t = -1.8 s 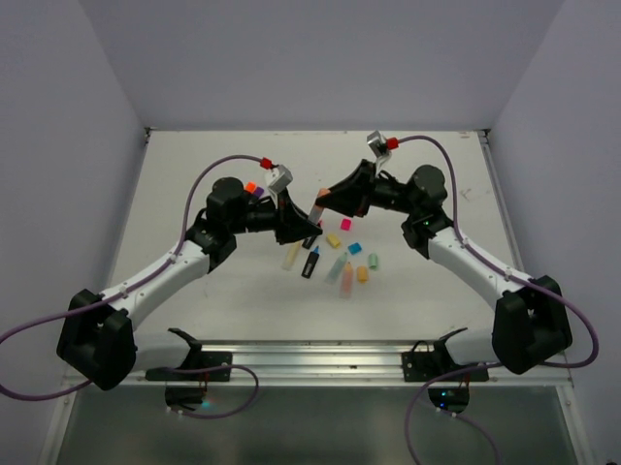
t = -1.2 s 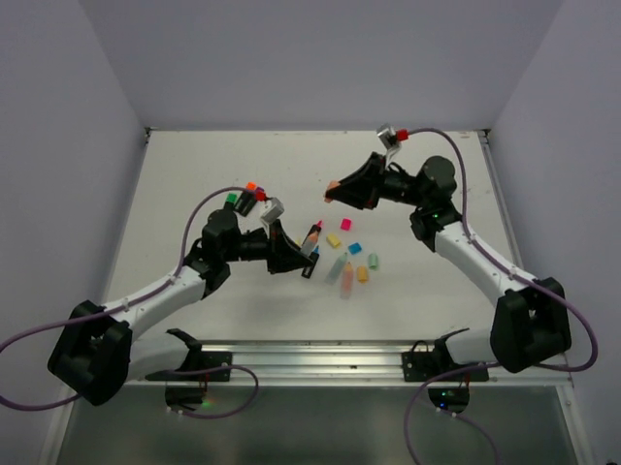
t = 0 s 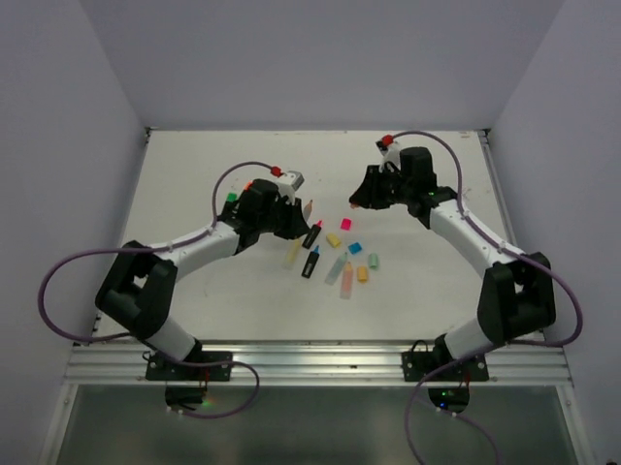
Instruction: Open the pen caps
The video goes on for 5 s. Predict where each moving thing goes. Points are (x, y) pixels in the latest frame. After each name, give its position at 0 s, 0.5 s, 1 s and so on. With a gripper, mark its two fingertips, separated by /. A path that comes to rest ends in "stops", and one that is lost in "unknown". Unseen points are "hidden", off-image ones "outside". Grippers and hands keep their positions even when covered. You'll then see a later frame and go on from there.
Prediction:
peach cap: (355, 203) (359, 227) stops
black highlighter with purple tip: hidden (249, 205) (249, 205) (249, 205) hidden (249, 205) (249, 205) (255, 207) (262, 209) (270, 213) (287, 220)
purple cap: hidden (258, 192) (258, 192) (258, 192) hidden hidden hidden hidden hidden hidden (294, 204)
robot's left gripper: (304, 228)/(308, 230) (301, 228)/(305, 230) (301, 226)/(306, 227) (295, 222)/(310, 226) (280, 214)/(307, 221) (242, 197)/(273, 203) (237, 202)/(265, 206) (244, 204)/(268, 208) (254, 208)/(265, 210) (266, 221)/(273, 223) (284, 219)/(291, 222)
robot's right gripper: (351, 199)/(356, 199) (356, 224)/(361, 224) (358, 228)/(363, 228) (357, 228)/(363, 228) (354, 229)/(368, 229) (355, 203)/(383, 202) (362, 204)/(392, 203) (363, 205)/(392, 205) (363, 207)/(393, 207) (358, 206)/(386, 207) (329, 210)/(352, 216)

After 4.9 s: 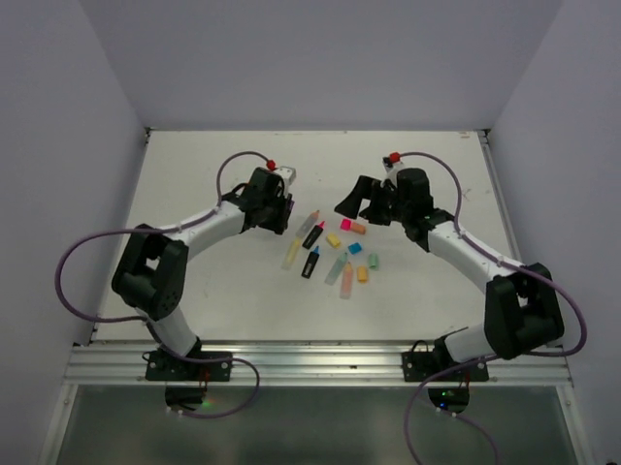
black highlighter with purple tip: (283, 220) (302, 221) (304, 222) (307, 224) (309, 224) (311, 220) (311, 216) (309, 214) (310, 218) (312, 225) (312, 242)
purple cap: (290, 204) (309, 203) (312, 205) (315, 206) (316, 207) (316, 202) (316, 198) (315, 196) (317, 200) (323, 204) (351, 158)
robot's left gripper: (279, 224)/(286, 226) (297, 224)/(304, 227) (302, 227)/(309, 231) (305, 227)/(312, 230) (304, 226)/(312, 229) (289, 216)/(311, 226) (304, 217)/(315, 226) (312, 221)/(317, 226) (314, 223)/(317, 226) (315, 234)/(317, 236) (313, 255)/(315, 256)
robot's right gripper: (336, 208)/(359, 213) (318, 198)/(337, 206) (312, 200)/(326, 207) (313, 202)/(320, 206) (313, 201)/(317, 203) (313, 201)/(316, 202) (311, 191)/(312, 190) (311, 189)/(311, 188) (313, 191)/(313, 189) (322, 199)/(322, 198) (351, 152)/(352, 149)

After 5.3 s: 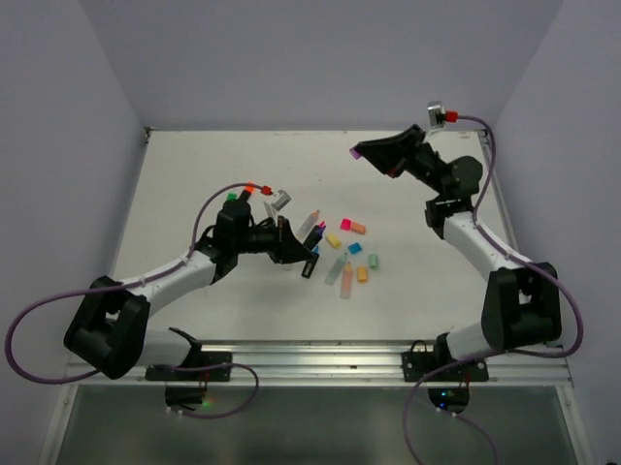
black highlighter with purple tip: (311, 241) (296, 214) (288, 219) (288, 223) stops
purple cap: (356, 151) (363, 179) (365, 210) (372, 224) (374, 232) stops
robot's left gripper: (311, 253)/(313, 255) (296, 226)/(299, 227) (285, 231)/(289, 231) (286, 234)/(289, 235) (283, 233)/(293, 234) (271, 228)/(296, 231) (249, 217)/(280, 219) (233, 201)/(264, 200) (233, 200)/(258, 198) (241, 202)/(258, 201) (237, 199)/(253, 199)
robot's right gripper: (357, 146)/(358, 143) (362, 172)/(366, 171) (363, 207)/(367, 208) (371, 220)/(376, 222) (372, 228)/(376, 229) (370, 231)/(374, 232) (368, 226)/(388, 232) (384, 205)/(413, 212) (388, 199)/(418, 205) (385, 202)/(415, 207) (383, 204)/(412, 209)

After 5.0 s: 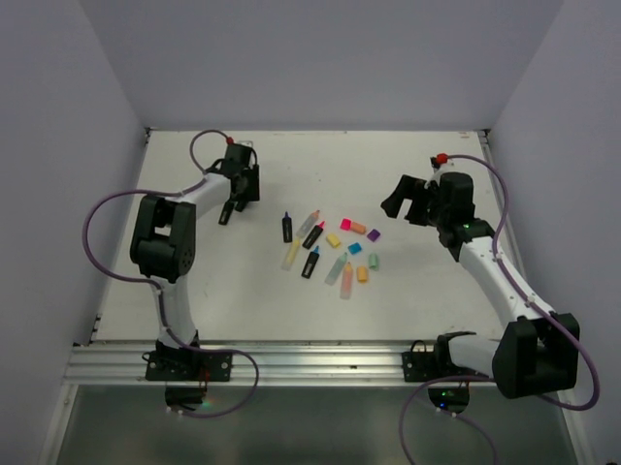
black highlighter with orange tip: (244, 199) (247, 200) (253, 207) (279, 215) (293, 220) (292, 222) (293, 223) (297, 224) stops
bright orange cap: hidden hidden (256, 194) (286, 199) (300, 204) (299, 207) (300, 207) (303, 208) (307, 207) stops
robot's left gripper: (237, 198)/(253, 198) (241, 201)/(254, 201) (251, 210)/(256, 210) (280, 214)/(285, 216) (289, 221)/(295, 224) (289, 223)/(295, 225) (291, 224)/(297, 226) (290, 225)/(300, 229) (284, 214)/(302, 222) (303, 218)/(310, 224) (307, 219)/(310, 222)
robot's right gripper: (383, 204)/(412, 209) (383, 204)/(412, 209) (376, 203)/(402, 207) (329, 208)/(352, 211) (298, 201)/(319, 207) (294, 204)/(309, 208) (295, 204)/(305, 207) (297, 206)/(301, 207) (304, 201)/(307, 201) stops

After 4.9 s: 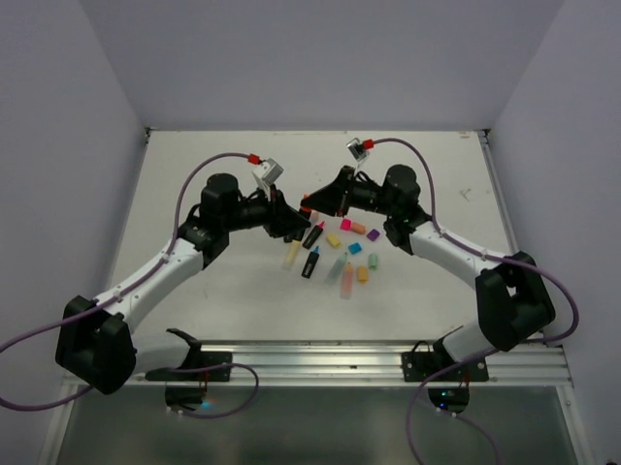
black highlighter with orange tip: (301, 225) (303, 228) (309, 227) (311, 240) (293, 234) (276, 236) (271, 244) stops
bright orange cap: (306, 204) (313, 206) (331, 186) (355, 155) (368, 176) (379, 209) (385, 227) (385, 233) (384, 235) stops
robot's left gripper: (307, 219)/(310, 223) (311, 223)/(313, 226) (313, 220)/(315, 224) (309, 250)/(310, 252) (297, 240)/(300, 241) (271, 239)/(275, 239) (267, 249)/(272, 250) (266, 250)/(275, 250) (242, 236)/(273, 236) (225, 223)/(258, 221) (212, 216)/(235, 213)
robot's right gripper: (302, 201)/(303, 199) (311, 202)/(312, 201) (320, 196)/(321, 194) (355, 147)/(357, 144) (358, 165)/(362, 163) (378, 210)/(383, 211) (384, 226)/(389, 227) (384, 230)/(389, 231) (382, 236)/(389, 237) (376, 236)/(400, 239) (383, 212)/(414, 216)

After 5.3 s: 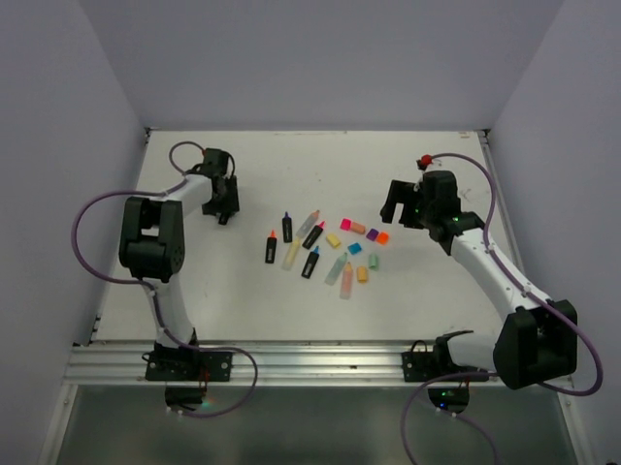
black highlighter with green cap: (227, 209) (246, 210) (275, 212) (304, 227) (308, 229) (307, 228) (306, 228) (302, 219) (305, 216) (312, 209) (319, 199)
robot's left gripper: (216, 213)/(233, 212) (226, 214)/(234, 214) (265, 215)/(273, 217) (300, 232)/(308, 236) (302, 231)/(310, 235) (303, 229)/(311, 233) (290, 222)/(311, 230) (301, 220)/(309, 226) (308, 221)/(311, 225) (313, 218)/(315, 222) (311, 244)/(311, 244)
robot's right gripper: (383, 212)/(413, 215) (380, 212)/(410, 215) (342, 216)/(368, 215) (316, 200)/(335, 202) (310, 207)/(322, 209) (311, 209)/(314, 210) (309, 210)/(312, 210) (304, 200)/(306, 198) (307, 198)/(309, 196) (318, 193)/(318, 191) (346, 148)/(347, 145)

